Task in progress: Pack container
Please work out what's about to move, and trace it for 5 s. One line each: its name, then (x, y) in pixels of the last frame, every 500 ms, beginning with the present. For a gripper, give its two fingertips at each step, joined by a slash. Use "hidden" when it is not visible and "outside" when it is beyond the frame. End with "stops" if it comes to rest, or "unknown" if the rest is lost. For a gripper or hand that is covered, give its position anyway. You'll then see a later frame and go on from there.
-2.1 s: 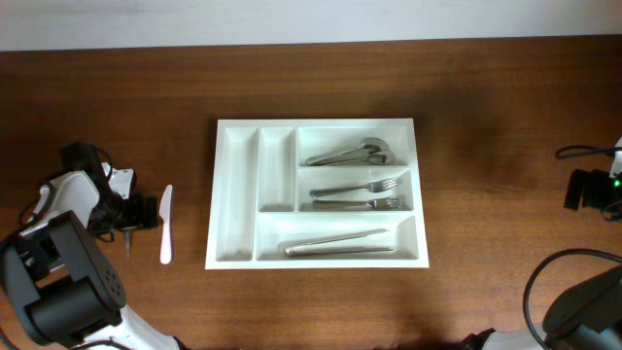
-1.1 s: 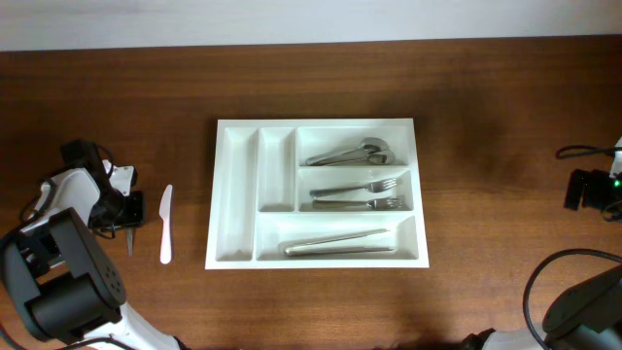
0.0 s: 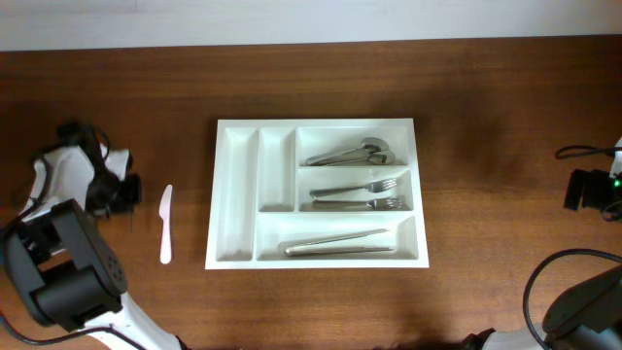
small metal teaspoon: (130, 202) (207, 152) (277, 163) (280, 161) (284, 168) stops
robot's left gripper: (134, 205)/(134, 205) (214, 147)/(214, 147) (282, 160)/(282, 160) (279, 150)/(281, 150) (270, 156)/(286, 157) (173, 145)/(218, 147) (54, 185)/(103, 167) (57, 212)/(100, 197) (68, 218)/(109, 208) (62, 217)/(105, 210) (60, 217)/(103, 210)

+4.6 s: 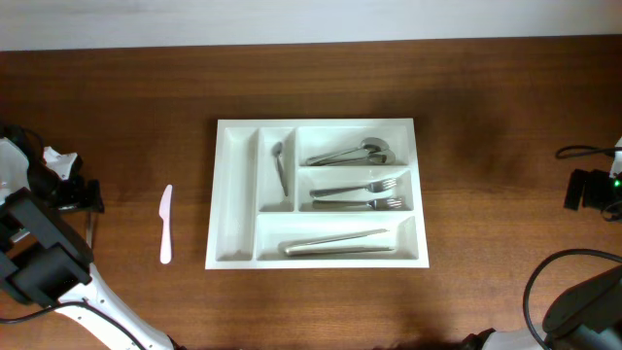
small metal teaspoon: (90, 227) (90, 227) (90, 227) (90, 227) (90, 227) (99, 221) (127, 173) (210, 138) (275, 143) (276, 160) (280, 163)
robot's left gripper: (62, 217)/(104, 209) (59, 217)/(102, 210) (68, 227)/(110, 219) (69, 227)/(110, 220) (76, 226)/(100, 222) (98, 218)/(98, 218) (121, 170)/(121, 170) (228, 122)/(228, 122) (284, 138)/(284, 138) (279, 155)/(279, 155) (275, 150)/(285, 149)

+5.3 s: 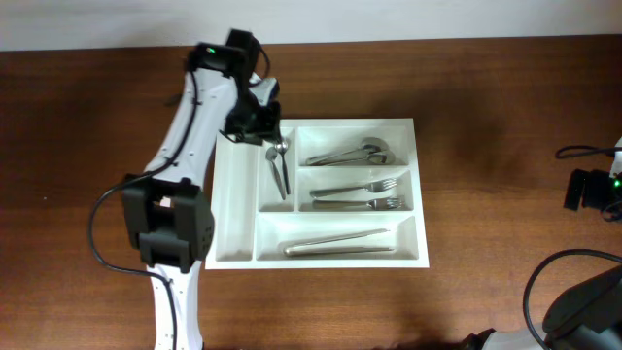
pale pink plastic knife: (165, 225) (165, 225) (165, 225) (165, 225) (165, 225) (165, 225) (164, 225) (163, 225) (158, 212) (152, 192) (220, 158)
robot's left gripper: (265, 141)/(280, 140) (179, 139)/(208, 137) (140, 162)/(177, 156) (118, 212)/(168, 197) (136, 225)/(181, 215) (132, 229)/(177, 224) (139, 234)/(183, 227) (148, 226)/(173, 222) (159, 224)/(161, 224) (151, 186)/(154, 185) (220, 148)/(223, 148)

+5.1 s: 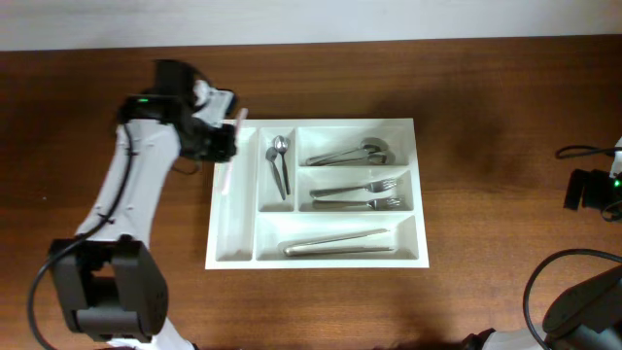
pale pink plastic knife: (233, 152) (234, 167) (235, 181) (241, 194) stops
robot's left gripper: (235, 151)/(238, 151) (236, 156)/(239, 156) (235, 177)/(238, 177) (219, 176)/(253, 173) (192, 111)/(242, 117) (96, 109)/(162, 110) (59, 204)/(139, 194) (52, 334)/(136, 318) (53, 341)/(135, 324) (77, 292)/(155, 281) (105, 224)/(175, 224)

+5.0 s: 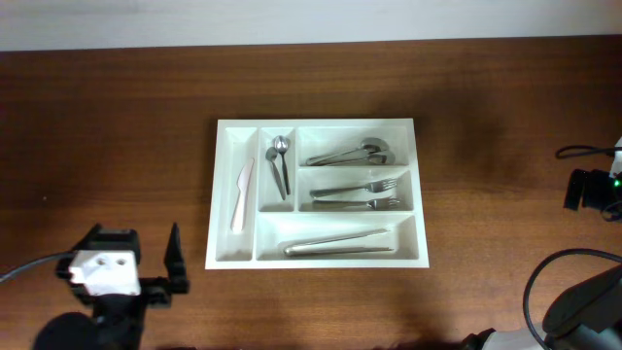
robot's left gripper: (105, 224)/(175, 224) (129, 218)/(191, 218) (127, 212)/(190, 211) (137, 213)/(195, 211) (147, 223)/(201, 221) stops
robot's right gripper: (567, 204)/outside (567, 205)/outside (567, 205)/outside (567, 205)/outside (567, 205)/outside (567, 205)/outside (567, 205)/outside (567, 205)/outside (561, 195)/(619, 209) (541, 150)/(609, 152) (465, 163)/(531, 140)

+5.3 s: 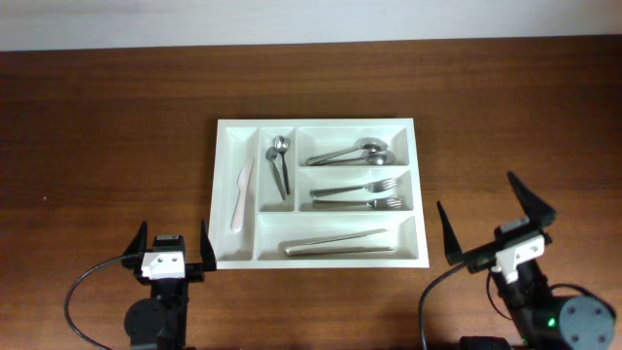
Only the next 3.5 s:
robot's right gripper: (440, 202)/(503, 174) (431, 222)/(495, 194) (425, 224)/(487, 196) (415, 223)/(469, 196) (416, 219)/(470, 197) (429, 215)/(480, 207) stops

